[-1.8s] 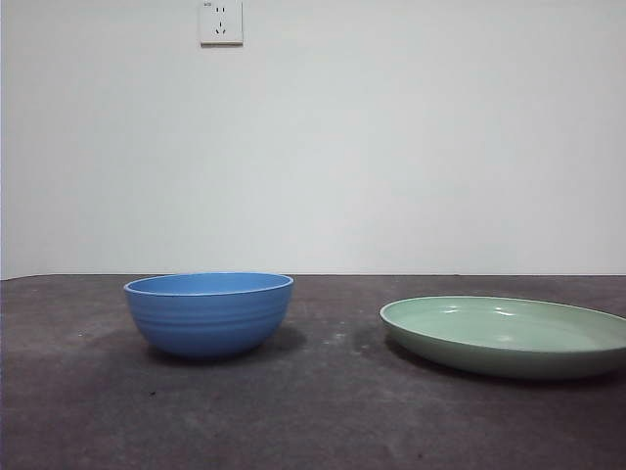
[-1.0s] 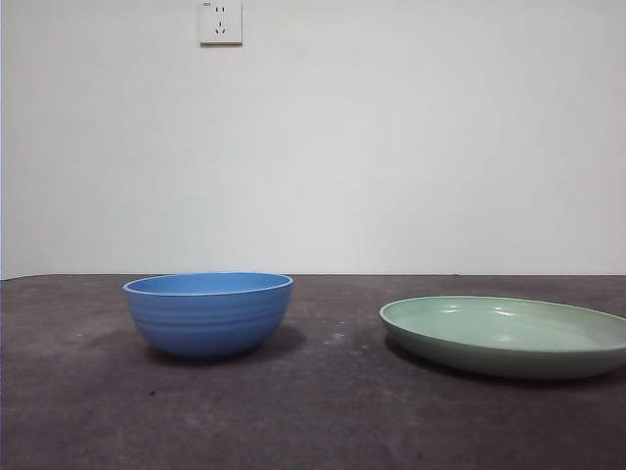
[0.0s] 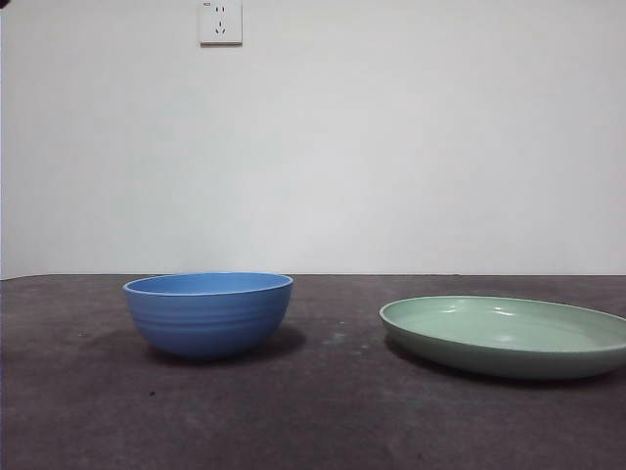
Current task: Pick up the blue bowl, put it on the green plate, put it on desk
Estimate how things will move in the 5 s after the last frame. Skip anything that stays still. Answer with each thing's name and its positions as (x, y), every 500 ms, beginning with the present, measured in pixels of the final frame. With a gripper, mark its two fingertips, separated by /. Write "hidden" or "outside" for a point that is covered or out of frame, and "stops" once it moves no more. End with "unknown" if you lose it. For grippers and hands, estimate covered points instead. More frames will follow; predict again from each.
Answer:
blue bowl: (208, 314) (208, 314) (208, 314) (208, 314) (208, 314) (208, 314) (208, 314) (208, 314) (208, 314) (206, 314) (214, 299)
left gripper: (3, 7)/(10, 0) (14, 10)/(22, 2) (16, 25)/(40, 2) (9, 47)/(59, 0) (20, 63)/(77, 0) (66, 112)/(132, 47) (107, 201)/(182, 166) (111, 280)/(185, 260) (120, 306)/(173, 295) (136, 307)/(153, 301) (146, 287)/(157, 284)

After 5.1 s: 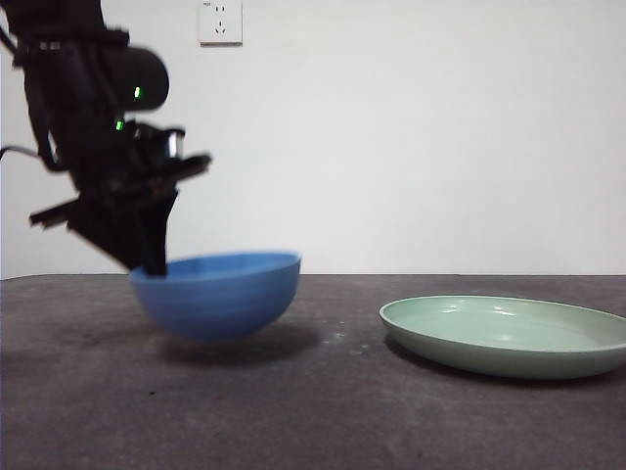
blue bowl: (216, 296) (316, 158) (403, 151) (473, 248) (483, 285) (498, 303) (509, 308) stops
left gripper: (148, 282)/(159, 279) (242, 159)/(253, 154) (330, 160)/(340, 156) (398, 249)/(407, 245) (407, 285)/(416, 281) (414, 300)/(429, 293) (407, 290)/(443, 281) (370, 221)/(409, 210) (280, 29)/(315, 8) outside (98, 35)/(132, 0)

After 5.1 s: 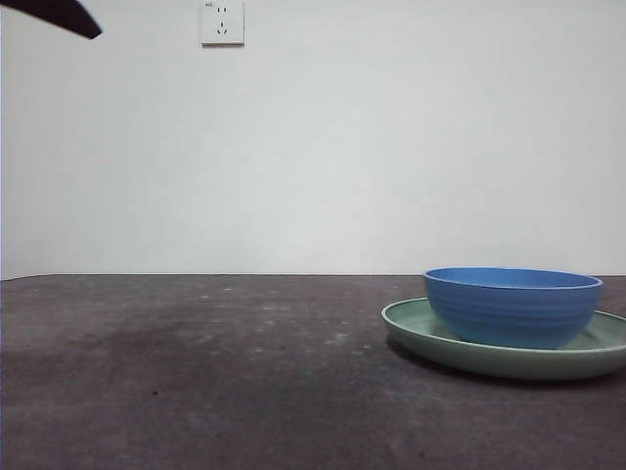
blue bowl: (512, 308) (512, 308) (512, 308) (512, 308) (512, 308) (513, 308) (505, 284) (466, 242) (379, 231) (321, 265) (315, 299)
green plate: (510, 337) (510, 337) (510, 337) (510, 337) (510, 337) (511, 337) (505, 313) (467, 271) (375, 260) (316, 294) (311, 328)
left gripper: (98, 35)/(132, 0) (82, 47)/(117, 0) stops
right gripper: outside outside outside outside (614, 279)/(624, 301) (600, 327)/(624, 343) (595, 311)/(615, 319) (554, 266)/(571, 272) (467, 260)/(481, 263) (411, 291)/(425, 294) (404, 320)/(419, 324)

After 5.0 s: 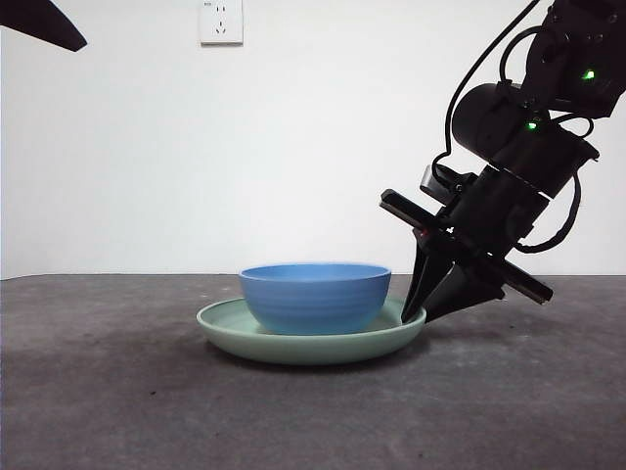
left gripper: (82, 47)/(117, 0) (82, 47)/(117, 0) (82, 47)/(117, 0) (82, 47)/(117, 0) (82, 47)/(117, 0) (85, 42)/(114, 3) (93, 23)/(101, 13) (93, 22)/(101, 12) (94, 8)/(102, 0) outside outside
right gripper: (404, 321)/(419, 325) (431, 253)/(468, 268) (487, 118)/(522, 139) (533, 9)/(561, 43) (547, 38)/(581, 85) (540, 35)/(569, 75) (551, 50)/(560, 61) stops

